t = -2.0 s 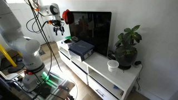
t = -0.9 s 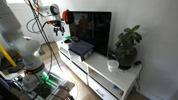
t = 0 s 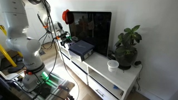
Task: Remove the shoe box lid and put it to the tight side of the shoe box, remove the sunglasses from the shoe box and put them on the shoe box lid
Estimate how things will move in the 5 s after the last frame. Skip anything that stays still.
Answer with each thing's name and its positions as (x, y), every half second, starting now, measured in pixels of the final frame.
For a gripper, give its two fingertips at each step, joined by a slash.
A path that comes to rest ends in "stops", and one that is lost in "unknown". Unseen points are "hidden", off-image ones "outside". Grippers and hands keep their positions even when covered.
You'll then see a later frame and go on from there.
gripper: (71, 45)/(66, 48) (74, 47)/(69, 49) (75, 47)/(70, 49) (76, 48)/(71, 50) (76, 48)/(72, 50) (76, 48)/(72, 50) (76, 48)/(71, 50) (75, 49)/(73, 50) (74, 49)/(73, 49) (72, 47)/(72, 47) (73, 41)/(72, 41)

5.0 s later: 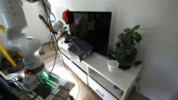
navy shoe box lid: (83, 45) (84, 44) (86, 44) (90, 47) (90, 55) (91, 58) (93, 59) (94, 60) (95, 61) (95, 62) (95, 64)
gripper: (73, 41)/(72, 41) (74, 36)/(74, 36) (76, 35)/(76, 35) (81, 39)/(81, 39) (82, 45)/(82, 45) (85, 48)/(85, 48) (88, 49)/(88, 49) (88, 51)/(88, 51) (89, 52)/(89, 52) (89, 52)/(89, 52) (91, 49)/(88, 50)

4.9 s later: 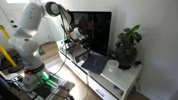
gripper: (90, 50)/(89, 51) (91, 46)/(87, 48) (84, 44)/(80, 45) (75, 49)/(72, 48) (76, 53)/(72, 52) (77, 54)/(73, 53) (77, 55)/(73, 53) (78, 55)/(74, 54) (77, 56)/(73, 54) (77, 56)/(73, 55) (76, 57)/(74, 56)

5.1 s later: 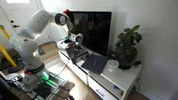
white-framed sunglasses: hidden hidden (78, 54) (78, 51) (78, 46) (79, 42) (83, 43) (84, 43) (91, 50) (95, 57) (95, 59)
gripper: (76, 57)/(75, 56) (77, 56)/(76, 56) (79, 54)/(78, 54) (80, 50)/(79, 50) (79, 43)/(78, 43) (79, 40)/(78, 40) (83, 41)/(82, 41) (84, 41)/(83, 42) (91, 48)/(90, 48) (95, 55)/(94, 55) (95, 57)/(94, 58)

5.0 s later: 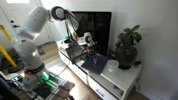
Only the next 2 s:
gripper: (95, 57)/(94, 58) (99, 54)/(95, 54) (100, 47)/(94, 49) (94, 41)/(88, 42) (85, 36)/(79, 37)

